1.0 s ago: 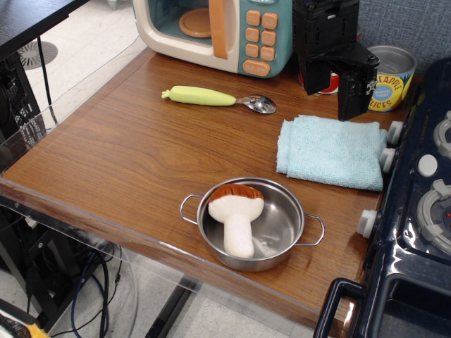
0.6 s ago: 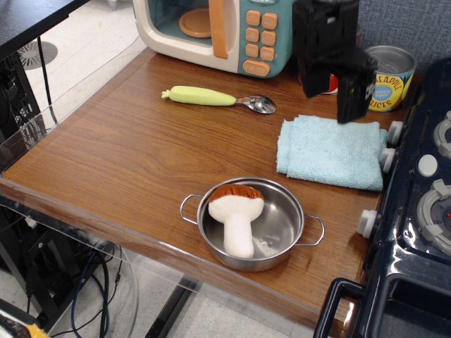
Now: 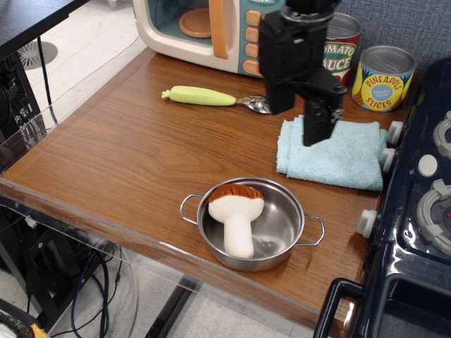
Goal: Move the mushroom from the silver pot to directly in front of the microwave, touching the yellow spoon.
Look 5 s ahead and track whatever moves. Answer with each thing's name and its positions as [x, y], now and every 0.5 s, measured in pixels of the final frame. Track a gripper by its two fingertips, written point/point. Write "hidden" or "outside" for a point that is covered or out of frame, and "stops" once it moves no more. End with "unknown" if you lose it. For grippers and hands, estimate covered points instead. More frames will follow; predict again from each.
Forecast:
plush mushroom: [237, 217] [237, 217] [237, 219] [236, 224] [233, 201] [222, 164] [188, 97] [165, 66] [151, 70] [144, 75] [142, 75]
black robot gripper: [279, 112]/[313, 144] [236, 141]/[264, 181] [215, 176]/[237, 211] [223, 201]/[233, 218] [218, 182]/[227, 193] [204, 147]/[214, 155] [168, 86]/[180, 93] [143, 58]/[156, 64] [132, 62]/[143, 68] [119, 65]/[137, 70] [109, 56]/[139, 61]

